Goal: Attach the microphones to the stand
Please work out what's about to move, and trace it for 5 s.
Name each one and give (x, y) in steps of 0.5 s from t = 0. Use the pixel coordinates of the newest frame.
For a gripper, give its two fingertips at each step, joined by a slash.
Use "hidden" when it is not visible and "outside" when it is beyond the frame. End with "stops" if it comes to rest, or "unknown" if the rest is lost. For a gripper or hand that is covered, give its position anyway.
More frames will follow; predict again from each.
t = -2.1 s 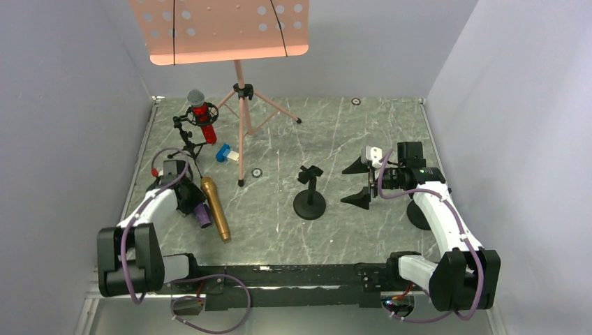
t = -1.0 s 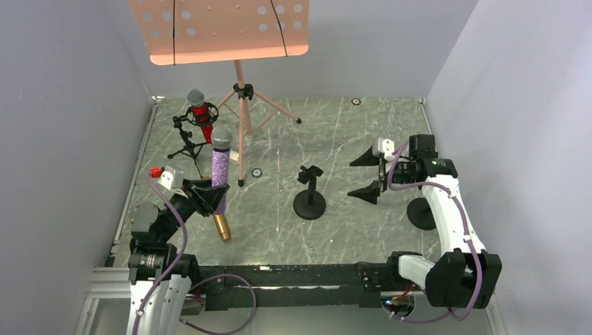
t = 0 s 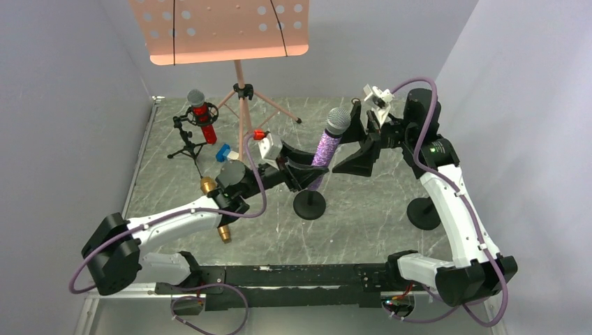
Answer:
purple glitter microphone: (327, 149) (330, 145) (335, 148) (336, 149) (344, 146) (347, 149) (347, 152) (344, 154) (340, 154) (335, 153) (332, 152)
black round-base stand with small clip: (310, 194) (310, 194) (310, 194) (310, 194) (310, 194) (310, 194) (310, 194) (310, 194) (310, 191) (309, 187) (309, 182)
robot's left gripper: (323, 158)/(328, 167) (329, 154)/(334, 164) (337, 157)/(342, 166) (338, 160)/(342, 169) (285, 152)/(299, 179) (287, 161)/(295, 189) (304, 160)/(307, 183) (308, 167)/(309, 182) (307, 168)/(308, 186) (307, 178)/(308, 180) (299, 163)/(302, 188)
robot's right gripper: (332, 168)/(325, 143) (334, 151)/(327, 133) (332, 151)/(326, 136) (328, 151)/(325, 140) (335, 149)/(336, 135) (336, 154)/(339, 141) (336, 157)/(338, 144) (334, 157)/(337, 145) (331, 153)/(332, 141) (324, 156)/(325, 143) (322, 158)/(324, 146)

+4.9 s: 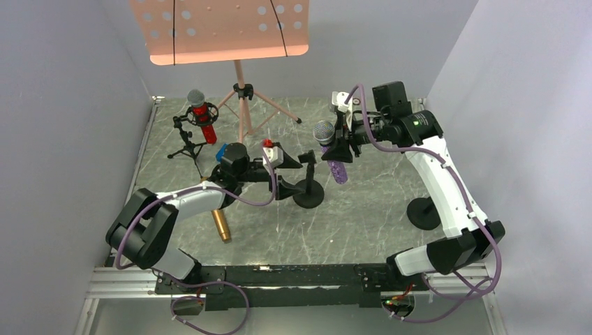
purple glitter microphone: (331, 152) (339, 159) (346, 166) (351, 170) (354, 171) (358, 169) (358, 171) (359, 175) stops
black round-base stand with small clip: (309, 182) (310, 183) (312, 183) (310, 186) (321, 190) stops
robot's left gripper: (302, 166)/(304, 190) (304, 174)/(311, 196) (309, 175)/(318, 195) (315, 182)/(317, 184) (321, 188)/(326, 190) (303, 193)/(328, 201) (289, 196)/(305, 214) (306, 169)/(311, 194) (312, 162)/(315, 187) (322, 164)/(323, 189) (323, 170)/(323, 184)
robot's right gripper: (321, 157)/(323, 145) (336, 161)/(339, 150) (340, 170)/(342, 160) (342, 172)/(345, 161) (345, 172)/(347, 161) (348, 170)/(351, 159) (350, 175)/(352, 164) stops

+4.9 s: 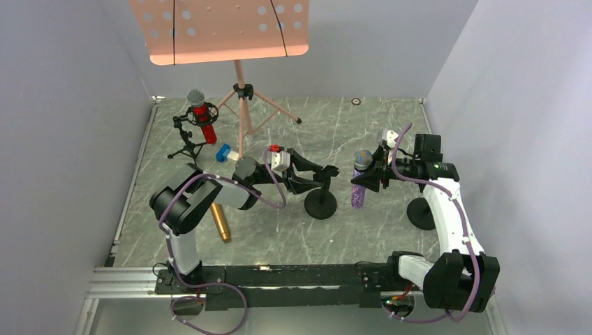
purple glitter microphone: (360, 179) (361, 173) (351, 171) (342, 169) (330, 166) (327, 165) (324, 165) stops
robot's left gripper: (323, 170)/(323, 184) (323, 170)/(323, 184) (322, 168)/(323, 184) (322, 173)/(322, 181) (322, 173)/(322, 182) (322, 171)/(322, 184) (316, 166)/(319, 192) (297, 170)/(305, 198) (270, 172)/(283, 199) (244, 178)/(262, 203) (236, 187)/(254, 211)
robot's right gripper: (351, 179)/(354, 169) (352, 175)/(354, 164) (351, 170)/(352, 159) (335, 162)/(335, 149) (317, 173)/(316, 160) (314, 174)/(314, 162) (315, 176)/(314, 160) (327, 175)/(329, 146) (331, 188)/(330, 159) (328, 182)/(326, 154) (332, 178)/(328, 150)

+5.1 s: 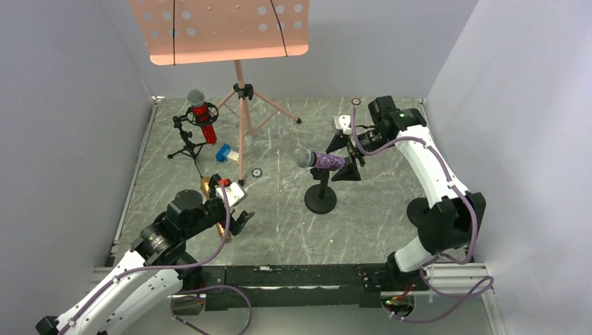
purple glitter microphone: (323, 161) (323, 161) (321, 154) (320, 124) (323, 90) (328, 88) (328, 98) stops
black round-base stand with small clip: (320, 190) (320, 190) (319, 187) (324, 155) (326, 129) (325, 127) (324, 133) stops
robot's right gripper: (331, 179)/(325, 153) (328, 176)/(323, 156) (326, 169)/(324, 156) (321, 133)/(325, 120) (318, 96)/(326, 88) (324, 95)/(332, 88) (325, 112)/(332, 101) (329, 112)/(343, 94) (353, 132)/(373, 112) (394, 161)/(425, 149) (417, 186)/(451, 181)

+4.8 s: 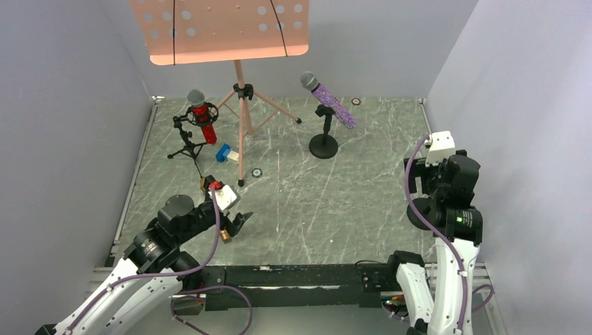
black round-base stand with spring clamp: (427, 211) (427, 211) (427, 211) (427, 211) (427, 211) (426, 210) (422, 206) (400, 205) (371, 205) (361, 226) (361, 229)
robot's right gripper: (414, 174)/(448, 170) (422, 194)/(456, 188) (426, 202)/(459, 200) (427, 212)/(458, 210) (418, 214)/(444, 208) (415, 211)/(433, 203) (426, 205)/(427, 204) (401, 190)/(401, 190) (337, 185)/(337, 185) (304, 176)/(304, 176) (311, 179)/(311, 176)

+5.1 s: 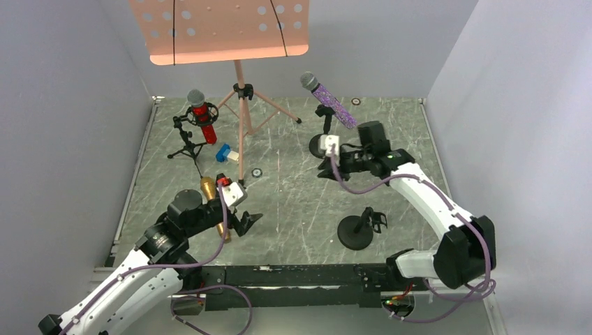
gold microphone: (216, 209) (216, 209) (216, 209) (216, 209) (216, 209) (216, 209) (216, 209) (216, 209) (216, 209) (216, 207) (238, 185)
black round-base stand with spring clamp: (361, 229) (361, 229) (361, 229) (346, 217) (314, 192) (303, 184) stops
robot's left gripper: (246, 189)/(262, 213) (325, 213)/(330, 241) (363, 201)/(369, 227) (365, 219)/(366, 225) (321, 188)/(322, 190) (301, 171)/(308, 182) (274, 161)/(293, 177) (220, 193)/(244, 187) (204, 214)/(223, 203) (213, 212)/(221, 207) (239, 188)/(246, 188)
robot's right gripper: (318, 176)/(318, 168) (361, 158)/(375, 142) (363, 158)/(377, 143) (363, 158)/(377, 144) (363, 159)/(376, 144) (363, 160)/(376, 145) (363, 160)/(377, 145) (365, 160)/(379, 145) (365, 160)/(380, 145) (366, 160)/(380, 145) (359, 166)/(370, 149)

